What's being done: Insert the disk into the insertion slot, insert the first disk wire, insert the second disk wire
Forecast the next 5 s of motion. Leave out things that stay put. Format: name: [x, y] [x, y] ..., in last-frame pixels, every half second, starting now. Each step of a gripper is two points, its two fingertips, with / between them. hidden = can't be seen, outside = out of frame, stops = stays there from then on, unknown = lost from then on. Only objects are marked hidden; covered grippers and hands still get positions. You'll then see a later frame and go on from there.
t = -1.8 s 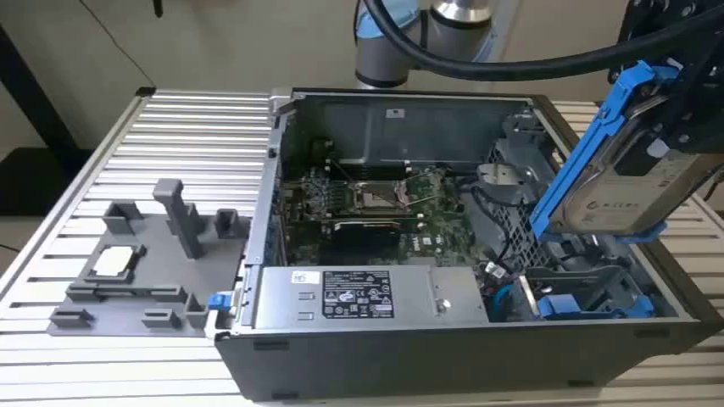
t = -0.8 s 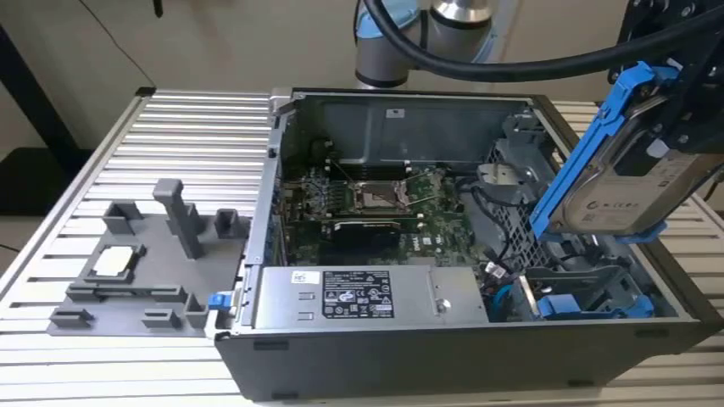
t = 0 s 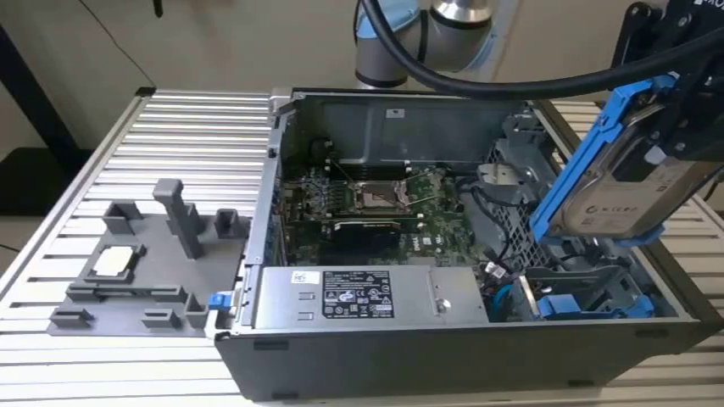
hard disk in blue caddy: [637, 167] [634, 174] [631, 180] [627, 188] [624, 195] [620, 203] [617, 210] [613, 218] [610, 225] [608, 230] [606, 233]
gripper: [609, 157]/[626, 177] [609, 163]/[625, 183] [606, 171]/[622, 191] [604, 179]/[620, 199] [602, 186]/[618, 205] [601, 192]/[617, 212] [601, 200]/[616, 220] [601, 207]/[616, 228] [601, 214]/[616, 234] [601, 217]/[616, 238] [597, 220]/[612, 240]

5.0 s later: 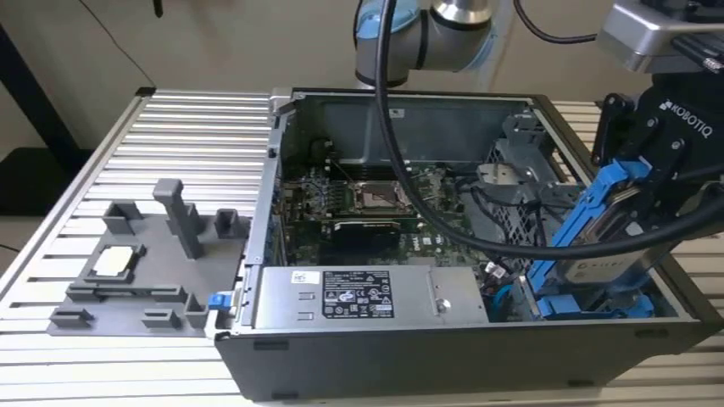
hard disk in blue caddy: [606, 233] [605, 236] [603, 239] [601, 243] [599, 247] [596, 251] [594, 256] [590, 261] [588, 264] [582, 278] [572, 300]
gripper: [597, 220]/[612, 240] [598, 222]/[613, 242] [598, 224]/[613, 244] [595, 225]/[610, 245] [592, 229]/[606, 249] [587, 235]/[601, 255] [583, 241]/[596, 261] [579, 247]/[592, 267] [576, 252]/[589, 272] stops

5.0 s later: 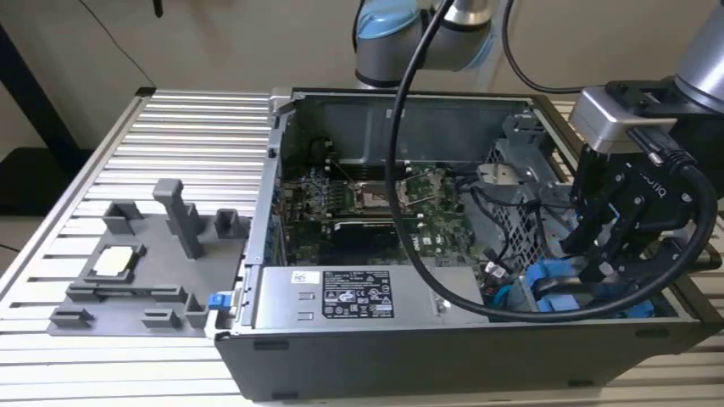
gripper: [575, 250]/[590, 275] [576, 247]/[593, 273] [586, 234]/[605, 261] [594, 224]/[614, 251] [604, 220]/[623, 247] [608, 213]/[628, 240] [602, 209]/[621, 235] [599, 206]/[618, 232] stops

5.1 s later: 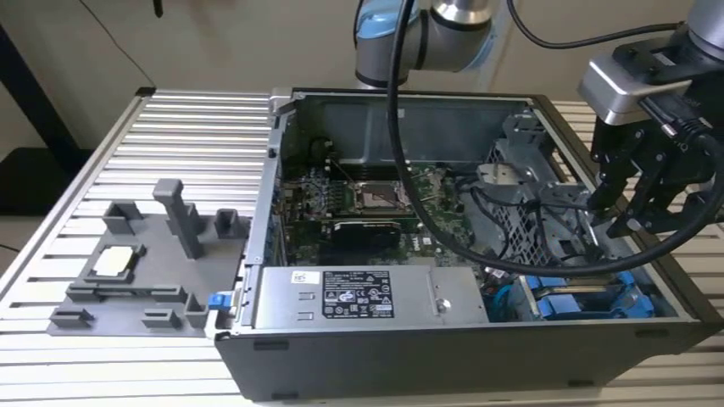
gripper: [598, 205]/[617, 230] [597, 205]/[616, 230] [598, 206]/[615, 229] [603, 213]/[609, 221] [603, 213]/[609, 221] [603, 214]/[609, 222] [607, 220]/[613, 228] [611, 224]/[617, 232] [614, 225]/[620, 233] stops

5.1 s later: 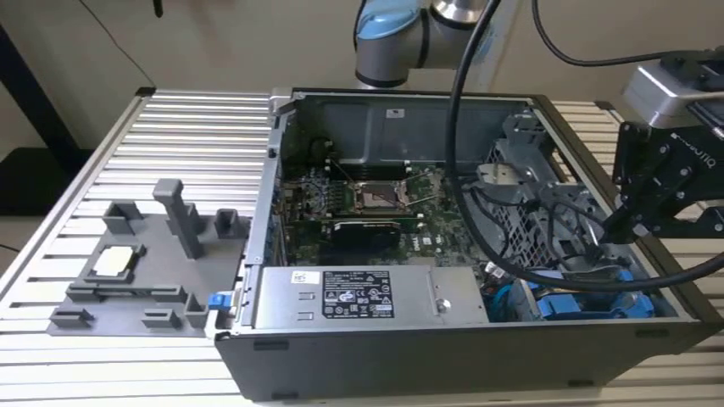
gripper: [615, 229]/[620, 237] [614, 231]/[619, 239] [612, 236]/[617, 243] [614, 241]/[619, 248] [614, 243]/[620, 250] [612, 246]/[617, 254] [608, 250]/[613, 258] [607, 252]/[612, 260] [607, 256]/[613, 264] [607, 260]/[612, 267] [605, 261]/[610, 269]

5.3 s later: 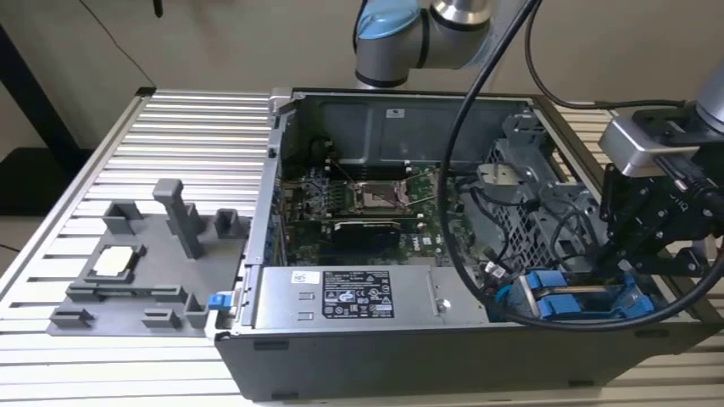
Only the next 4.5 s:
gripper: [604, 262]/[609, 270] [603, 263]/[608, 271] [602, 265]/[607, 273] [601, 267]/[606, 274] [600, 264]/[608, 276] [609, 252]/[619, 265] [620, 240]/[630, 254] [630, 228]/[641, 243] [634, 225]/[645, 239] [628, 218]/[640, 231]

